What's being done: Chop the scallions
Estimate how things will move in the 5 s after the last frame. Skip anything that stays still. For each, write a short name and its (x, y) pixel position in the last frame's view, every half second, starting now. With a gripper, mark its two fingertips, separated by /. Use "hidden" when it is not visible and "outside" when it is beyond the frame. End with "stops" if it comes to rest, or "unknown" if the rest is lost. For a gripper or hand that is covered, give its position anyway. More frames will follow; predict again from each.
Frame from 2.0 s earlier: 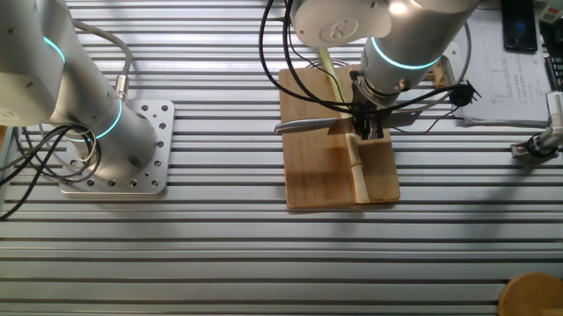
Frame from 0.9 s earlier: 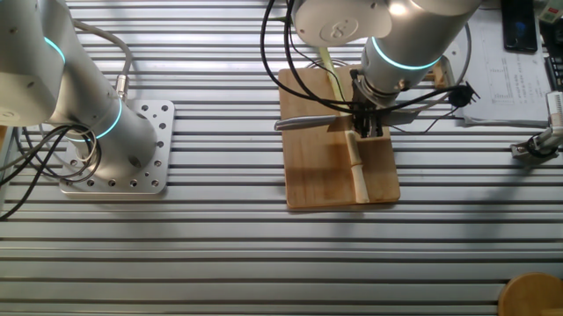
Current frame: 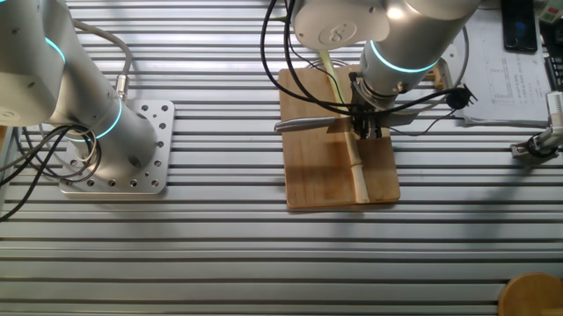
steel kitchen knife: (348, 122) (348, 122) (346, 123) (344, 124) (343, 124) (342, 124) (339, 124) (337, 124) (338, 122) (341, 124) (345, 126)
gripper: (355, 128)/(355, 128) (355, 128)/(355, 128) (352, 129)/(352, 129) (350, 129)/(350, 130) (350, 129)/(350, 129) (348, 129)/(349, 130) (346, 130)/(346, 131) (343, 129)/(343, 129) (344, 129)/(344, 129) (353, 131)/(353, 132) (352, 131)/(352, 132)

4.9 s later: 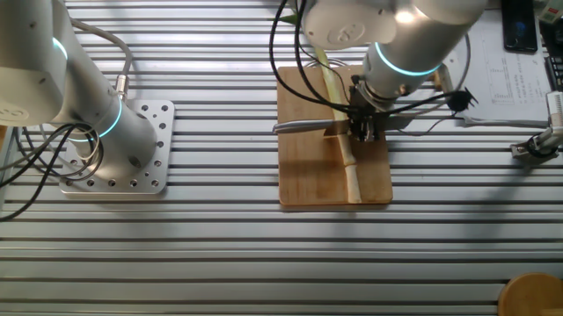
gripper: (351, 131)/(351, 132) (351, 131)/(351, 131) (360, 131)/(360, 131) (361, 132)/(361, 132) (356, 132)/(356, 133) (351, 133)/(351, 134) (346, 133)/(346, 134) (342, 134)/(342, 134) (355, 133)/(355, 133) (363, 131)/(363, 131) (358, 132)/(358, 132)

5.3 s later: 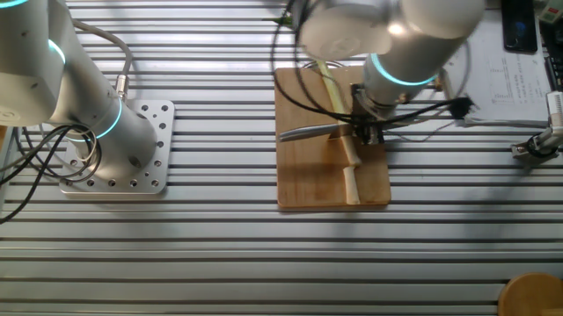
steel kitchen knife: (348, 129) (335, 129) (332, 131) (336, 131) (342, 131) (335, 130) (334, 130) (339, 130) (349, 130) (353, 127) (350, 119)
pale scallion segment: (350, 151) (339, 153) (337, 154) (340, 153) (346, 152) (342, 153) (341, 153) (343, 153) stops
gripper: (355, 133)/(355, 133) (344, 133)/(344, 133) (343, 134)/(343, 135) (348, 134)/(348, 134) (354, 133)/(354, 134) (347, 134)/(347, 134) (341, 134)/(341, 134) (349, 134)/(349, 134) (360, 132)/(360, 133) (363, 131)/(363, 132) (363, 124)/(363, 124)

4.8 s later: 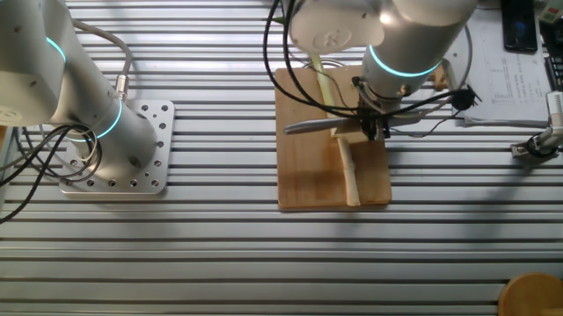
steel kitchen knife: (354, 124) (345, 111) (338, 97) (336, 91) (339, 92) (340, 92) (340, 92) (340, 93) (329, 94) (319, 91) (318, 89)
gripper: (364, 128)/(364, 129) (359, 118)/(359, 118) (345, 108)/(345, 109) (344, 99)/(344, 99) (346, 99)/(346, 100) (348, 100)/(348, 101) (345, 99)/(345, 100) (347, 100)/(347, 100) (342, 99)/(342, 99) (329, 99)/(329, 99) (327, 96)/(327, 96)

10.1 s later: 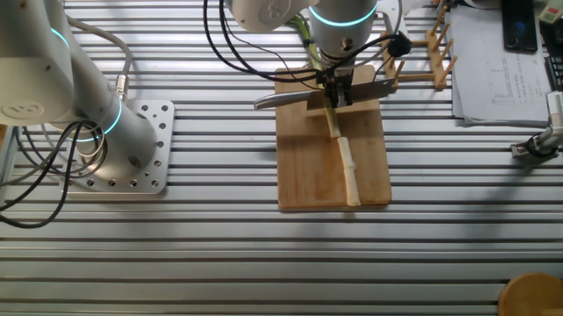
steel kitchen knife: (325, 96) (322, 97) (318, 99) (318, 100) (332, 97) (338, 96) (335, 97) (329, 99) (324, 100) (318, 101) (319, 104)
leafy scallion stalk: (319, 75) (319, 75) (319, 75) (320, 75) (328, 72) (333, 71) (331, 72) stops
gripper: (335, 102)/(335, 103) (333, 103)/(333, 104) (330, 104)/(330, 105) (325, 107)/(325, 107) (338, 104)/(338, 105) (346, 103)/(346, 104) (343, 104)/(343, 104) (338, 105)/(338, 106) (331, 107)/(332, 107) (324, 107)/(324, 108) (330, 109)/(330, 110)

